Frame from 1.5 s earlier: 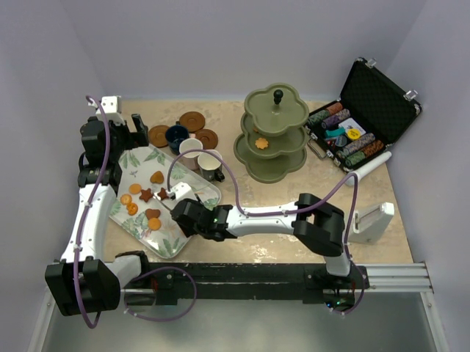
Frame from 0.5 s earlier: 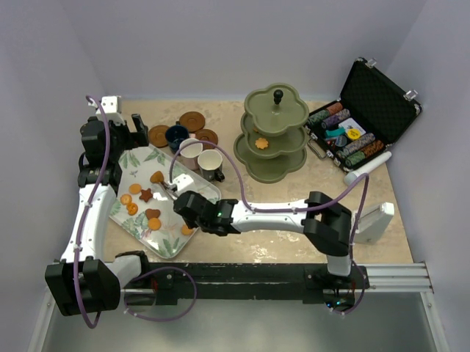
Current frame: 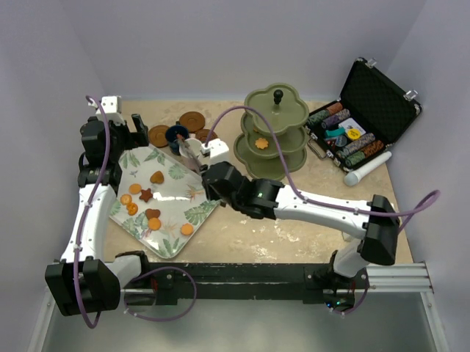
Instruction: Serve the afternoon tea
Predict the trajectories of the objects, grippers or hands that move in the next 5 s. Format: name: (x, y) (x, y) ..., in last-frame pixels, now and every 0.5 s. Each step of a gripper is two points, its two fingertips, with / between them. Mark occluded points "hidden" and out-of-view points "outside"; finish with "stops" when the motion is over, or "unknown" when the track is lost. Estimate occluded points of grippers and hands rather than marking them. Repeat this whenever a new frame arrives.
metal tongs: (201, 171) (232, 167) (264, 164) (275, 163) (279, 164) (280, 163) (278, 162) (261, 162) (225, 174) (192, 189) (179, 196)
brown star cookie: (184, 143) (220, 141) (257, 139) (270, 139) (273, 138) (272, 138) (271, 138) hidden (270, 138) stops
robot's right gripper: (204, 182)/(211, 179) (248, 170)/(254, 168) (265, 165)/(271, 164) (274, 166)/(281, 165) (278, 166)/(285, 166) (277, 168)/(287, 167) (277, 163)/(288, 162) (264, 164)/(275, 162) (226, 188)/(235, 184) (191, 198)/(200, 191) (182, 207)/(192, 198)

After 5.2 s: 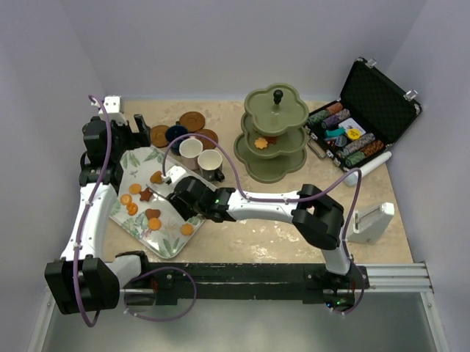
metal tongs: (176, 198) (176, 195) (175, 194) (176, 193) (190, 170) (218, 155) (245, 151) (258, 145) stops
golden heart cookie: (157, 177) (157, 177) (157, 177) (159, 177) (170, 145) (200, 126) (231, 123) (248, 119) stops
robot's right gripper: (181, 208)/(191, 198) (180, 205)/(190, 195) (181, 204)/(189, 197) (180, 202)/(187, 196) (183, 182)/(192, 176) (225, 159)/(235, 155) (246, 162)/(255, 159) (257, 155)/(266, 154) stops

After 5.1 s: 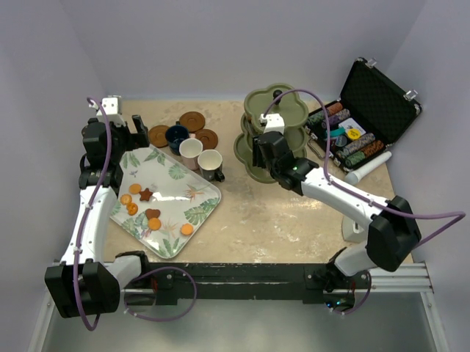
metal tongs: (258, 142) (259, 138) (249, 137) (223, 151) (198, 166) (178, 195) (171, 209) (170, 210) (169, 210) (169, 210) (171, 204)
brown star cookie: (146, 195) (146, 195) (146, 195) (146, 195) (146, 195) (146, 195) (146, 195) (146, 195) (146, 194) (146, 192) (148, 183)
robot's right gripper: (256, 152)/(268, 150) (255, 148)/(268, 146) (243, 151)/(255, 148) (222, 164)/(233, 160) (196, 180)/(207, 173) (181, 205)/(191, 197) (174, 219)/(183, 209) (172, 219)/(181, 209) (175, 221)/(184, 211) stops

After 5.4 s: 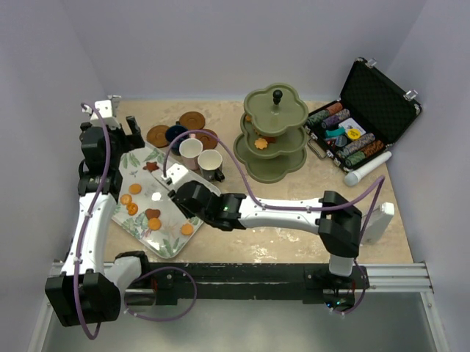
metal tongs: (175, 191) (208, 151) (247, 131) (260, 134) (263, 136) (263, 135) (245, 137) (208, 172) (195, 225) (206, 241) (208, 243)
brown star cookie: (151, 166) (194, 116) (235, 88) (252, 93) (256, 99) (256, 103) stops
robot's right gripper: (181, 201)/(187, 195) (213, 160)/(221, 156) (247, 138)/(256, 136) (261, 140)/(270, 138) (262, 145)/(273, 143) (261, 144)/(275, 142) (256, 137)/(271, 134) (206, 189)/(217, 179) (206, 237)/(213, 225) (215, 248)/(223, 236) (217, 251)/(224, 239)

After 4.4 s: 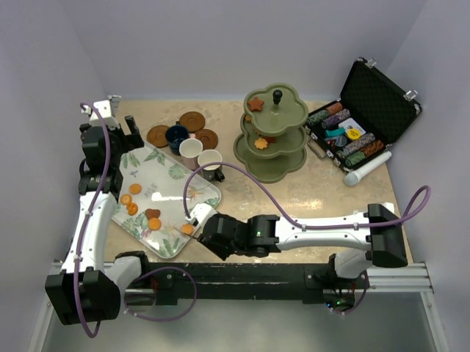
metal tongs: (206, 241) (207, 243) (208, 243) (210, 236) (204, 211) (201, 176) (242, 142) (269, 130) (275, 136) (271, 138) (250, 144)
round orange cookie: (187, 230) (187, 230) (188, 228) (191, 220) (184, 191) (179, 150) (228, 109) (259, 95) (266, 104) (263, 113) (266, 115)
robot's right gripper: (215, 247)/(222, 235) (217, 251)/(224, 238) (218, 250)/(224, 241) (219, 243)/(225, 236) (216, 218)/(222, 212) (202, 182)/(210, 176) (246, 139)/(255, 136) (268, 140)/(278, 138) (275, 147)/(285, 145) (274, 147)/(289, 145) (268, 147)/(279, 144)

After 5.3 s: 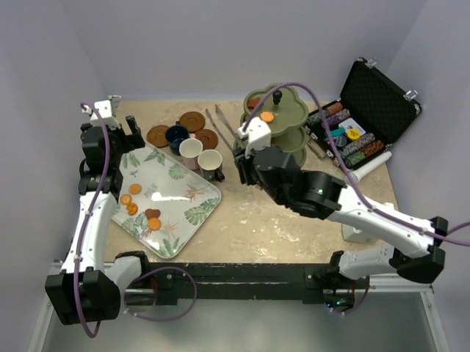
metal tongs: (236, 147) (198, 191) (171, 235) (171, 238) (172, 240) (173, 240) (177, 233) (209, 194) (241, 155) (264, 138) (275, 139)
round orange cookie: (154, 224) (154, 224) (154, 224) (154, 224) (154, 224) (156, 222) (163, 213) (197, 168) (231, 123) (255, 103) (267, 106)
robot's right gripper: (236, 160)/(246, 154) (185, 214)/(193, 204) (176, 245)/(186, 234) (179, 251)/(189, 241) (181, 252)/(191, 242) (184, 253)/(192, 244) (186, 250)/(192, 243) (193, 212)/(201, 207) (232, 161)/(242, 158) (270, 143)/(280, 141) (275, 150)/(285, 149)

